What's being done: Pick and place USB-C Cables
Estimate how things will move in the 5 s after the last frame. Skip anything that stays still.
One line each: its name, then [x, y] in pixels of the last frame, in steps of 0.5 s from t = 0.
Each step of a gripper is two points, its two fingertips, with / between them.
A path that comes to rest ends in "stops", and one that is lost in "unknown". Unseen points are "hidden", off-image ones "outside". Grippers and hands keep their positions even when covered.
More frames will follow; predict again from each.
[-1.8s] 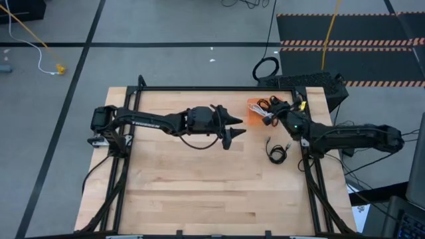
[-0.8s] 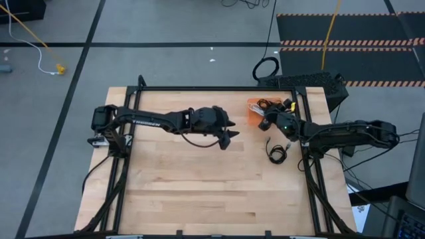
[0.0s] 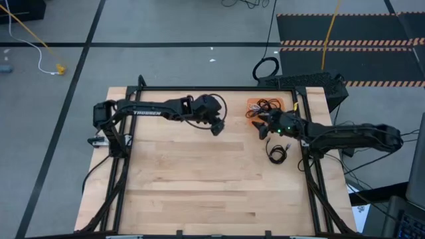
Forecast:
bundled black cable: hidden hidden hidden hidden hidden hidden [227, 114] [245, 117] [252, 125] stops
robot's left gripper: [220, 114]/[224, 121] [213, 114]/[217, 120] [212, 112]/[213, 120] [212, 108]/[212, 116] [209, 112]/[208, 120] [207, 117]/[207, 117] [211, 113]/[211, 114] [240, 123]/[240, 124] [245, 131]/[245, 132] [249, 132]/[249, 132] [250, 131]/[250, 133]
robot's right gripper: [252, 120]/[258, 115] [254, 119]/[258, 114] [254, 118]/[259, 113] [255, 117]/[259, 113] [255, 117]/[259, 112] [255, 117]/[259, 112] [254, 118]/[258, 113] [251, 124]/[254, 115] [256, 128]/[256, 116] [259, 125]/[258, 115] [260, 119]/[260, 119]

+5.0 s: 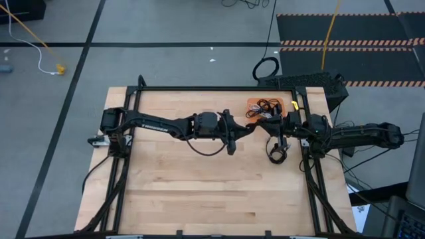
bundled black cable: [255, 125] [253, 121] [264, 110] [266, 112] [264, 113] [262, 115] stops
robot's left gripper: [250, 131]/[250, 133] [248, 125]/[250, 131] [242, 116]/[246, 123] [242, 115]/[246, 122] [242, 115]/[246, 122] [241, 116]/[245, 123] [238, 124]/[242, 132] [237, 134]/[240, 141] [234, 142]/[237, 150] stops
robot's right gripper: [260, 119]/[260, 119] [258, 115]/[258, 115] [265, 103]/[265, 103] [270, 106]/[271, 106] [267, 110]/[272, 106] [264, 100]/[273, 95] [253, 125]/[258, 119] [253, 151]/[254, 146] [261, 175]/[260, 171] [262, 180]/[262, 176] [270, 172]/[274, 168]

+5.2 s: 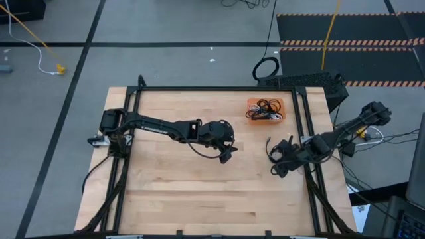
coiled black cable: [278, 153] [278, 153] [275, 152] [268, 149] [256, 139] [257, 115] [268, 102] [273, 101] [272, 104] stops
robot's left gripper: [234, 141]/[237, 149] [235, 141]/[237, 149] [234, 141]/[237, 149] [235, 141]/[237, 149] [234, 140]/[237, 148] [234, 139]/[237, 147] [234, 139]/[237, 147] [234, 139]/[237, 147] [234, 137]/[237, 145] [234, 134]/[237, 142] [228, 121]/[231, 129]
robot's right gripper: [272, 167]/[277, 162] [270, 163]/[275, 157] [268, 161]/[272, 155] [269, 157]/[269, 156] [254, 156]/[254, 156] [252, 122]/[252, 121] [263, 102]/[263, 102] [266, 110]/[267, 110] [265, 110]/[268, 108] [259, 111]/[267, 107] [261, 109]/[269, 105]

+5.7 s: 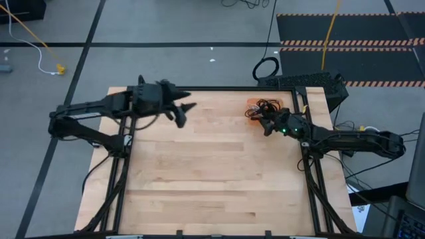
robot's left gripper: [193, 95]/[198, 104] [167, 91]/[174, 98] [149, 99]/[157, 104] [162, 125]/[169, 129] [175, 133]/[179, 139] stops

